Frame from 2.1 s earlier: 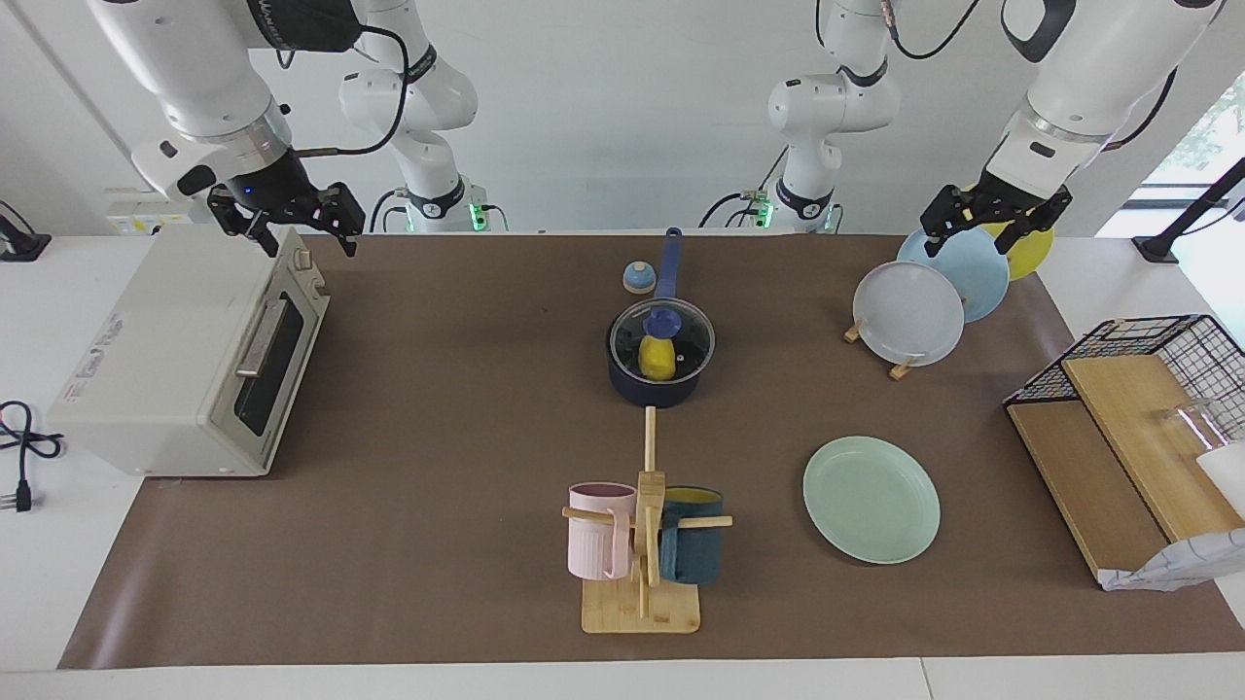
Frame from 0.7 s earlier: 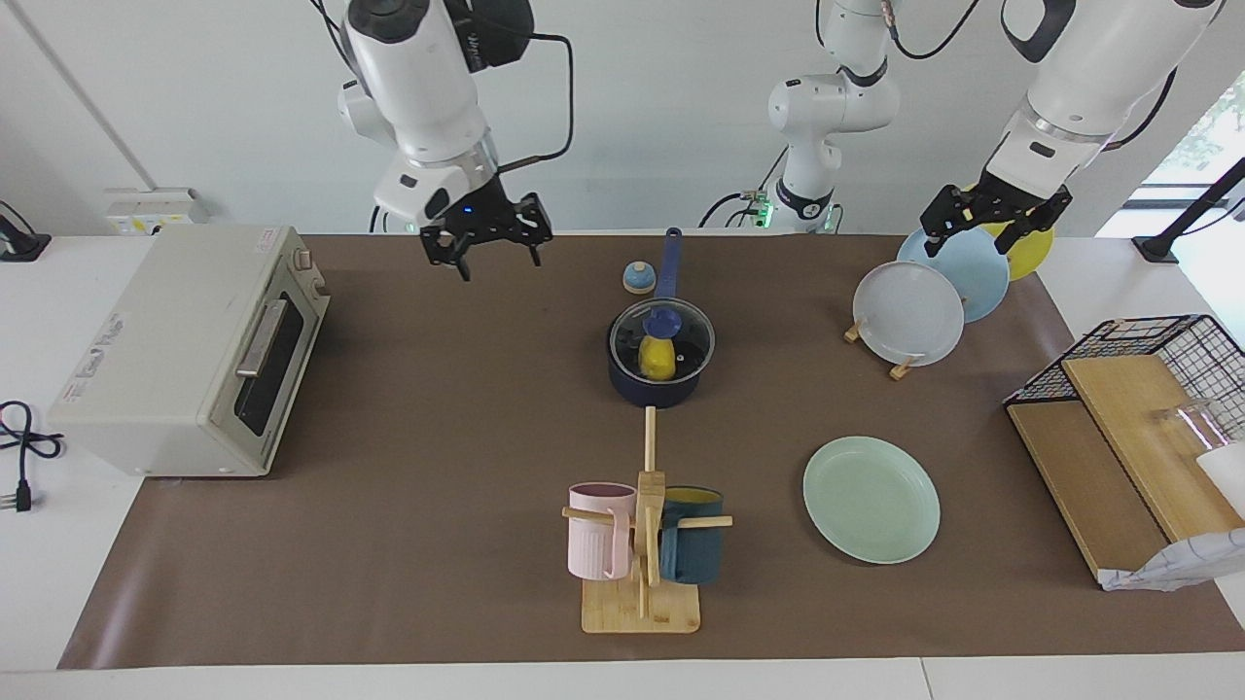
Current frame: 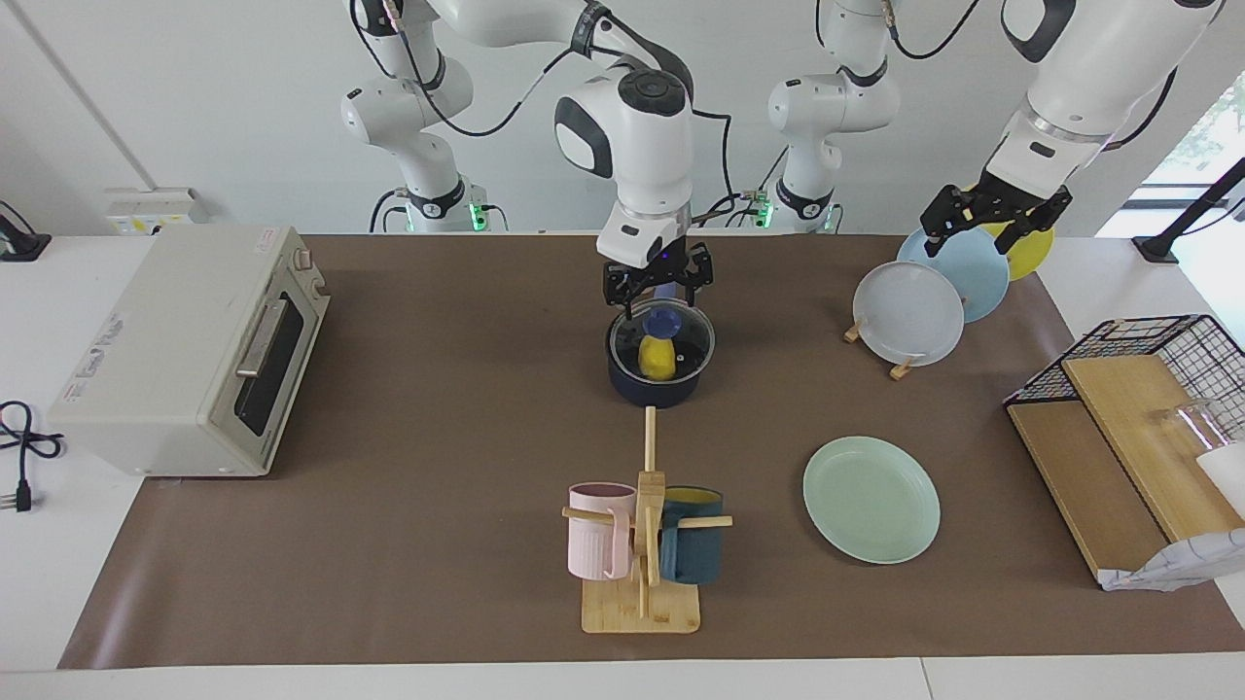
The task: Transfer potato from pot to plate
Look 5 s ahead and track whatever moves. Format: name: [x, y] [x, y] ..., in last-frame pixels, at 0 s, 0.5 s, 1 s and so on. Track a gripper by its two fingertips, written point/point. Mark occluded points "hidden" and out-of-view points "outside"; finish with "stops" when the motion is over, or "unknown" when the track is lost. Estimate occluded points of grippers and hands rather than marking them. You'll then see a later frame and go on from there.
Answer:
glass lid with blue knob: [661, 340] [661, 340] [661, 340] [661, 340] [661, 340] [659, 341] [625, 352] [584, 365] [451, 412] [411, 422] [380, 423]
robot's left gripper: [935, 251]/[1000, 248] [935, 251]/[1000, 248] [935, 251]/[1000, 248] [935, 251]/[1000, 248] [935, 251]/[1000, 248] [935, 251]/[1000, 248] [935, 251]/[1000, 248] [934, 251]/[1000, 248] [892, 250]/[959, 250] [799, 263]/[863, 267] [669, 305]/[725, 308]
robot's right gripper: [630, 317]/[687, 305] [636, 335]/[690, 322] [638, 335]/[691, 322] [637, 331]/[689, 319] [641, 333]/[685, 322] [645, 333]/[681, 324] [639, 327]/[676, 319] [570, 355]/[609, 344] [428, 404]/[469, 393] [371, 422]/[409, 407] [357, 418]/[395, 403]

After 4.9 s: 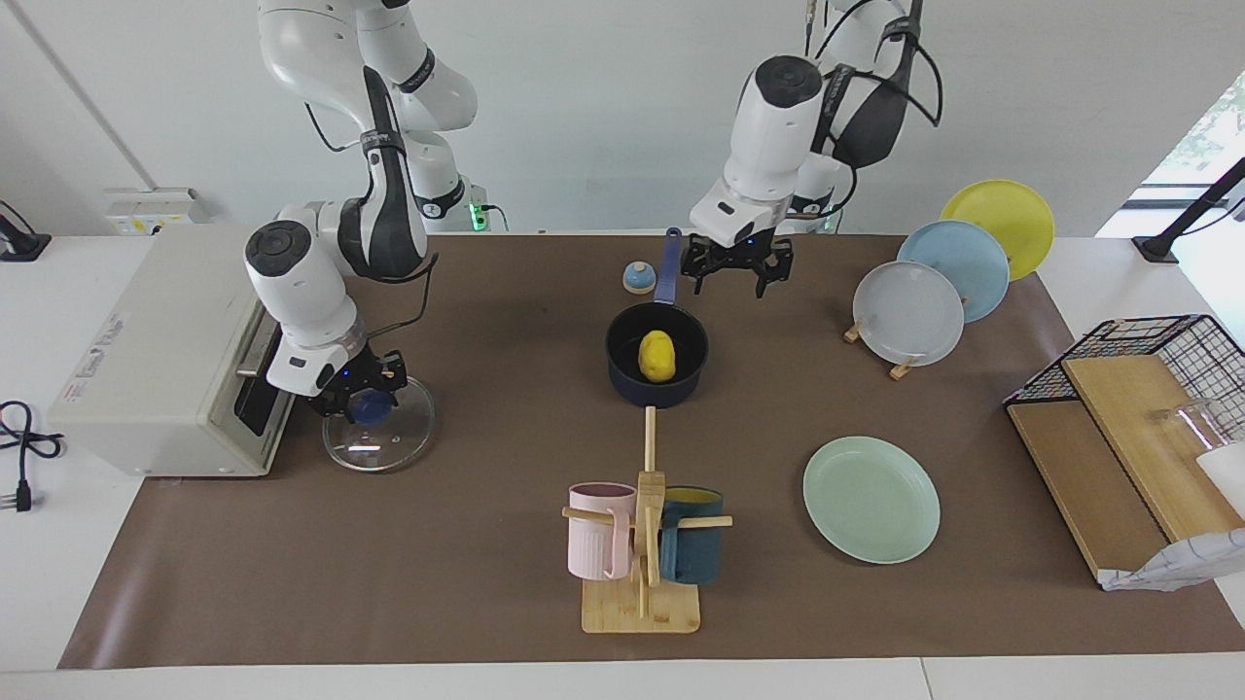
yellow potato: [657, 356] [657, 356] [657, 356] [657, 356] [656, 355] [654, 354] [650, 344] [761, 346] [854, 419] [884, 495] [880, 503]
robot's left gripper: [696, 292]/[753, 295] [641, 327]/[694, 330] [636, 343]/[687, 342] [631, 349]/[680, 347] [632, 350]/[680, 347] [636, 349]/[666, 347] [632, 338]/[663, 335] [734, 331]/[769, 327] [839, 411]/[875, 410] [867, 489]/[902, 488] [864, 491]/[898, 490]
robot's right gripper: [354, 419]/[392, 404] [353, 419]/[400, 401] [334, 389]/[395, 370] [325, 299]/[394, 291] [291, 270]/[362, 266] [297, 270]/[368, 265] [292, 269]/[363, 265] [288, 275]/[358, 271] [270, 273]/[340, 272] stops

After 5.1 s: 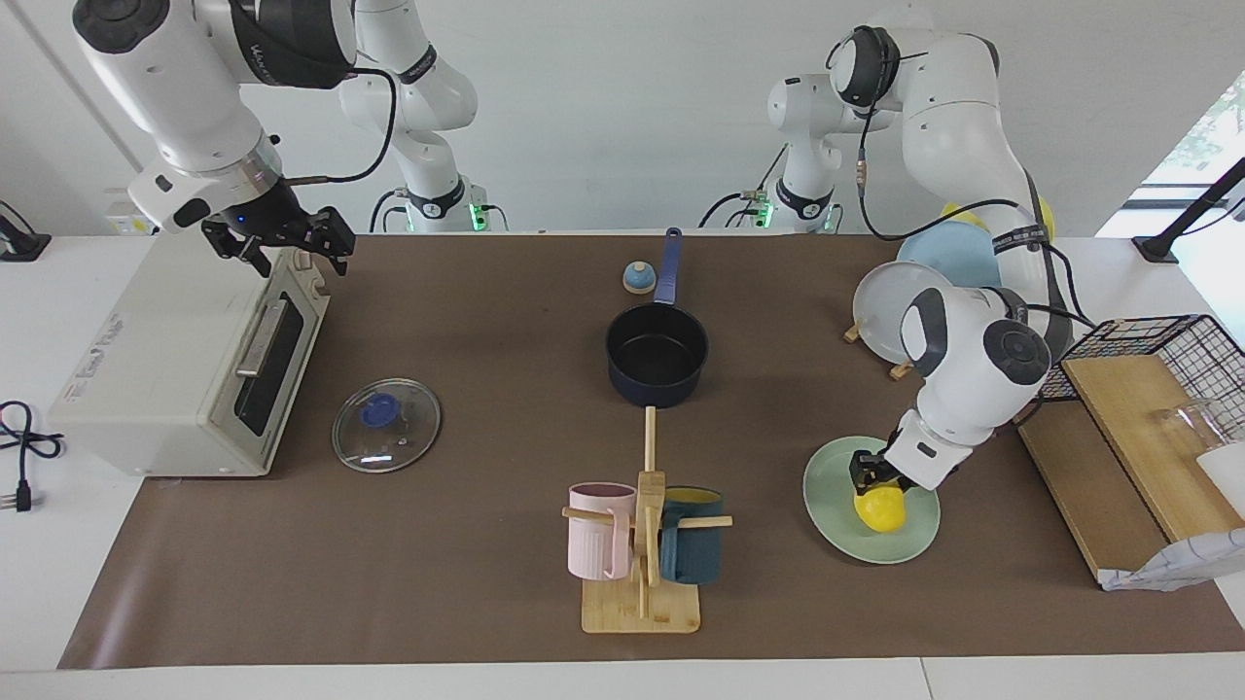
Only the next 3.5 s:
robot's left gripper: [862, 490]/[897, 489] [861, 486]/[908, 487] [919, 411]/[984, 410] [946, 272]/[1015, 269] [918, 255]/[984, 253] [933, 236]/[1001, 234] [928, 239]/[995, 237] [928, 245]/[994, 242]

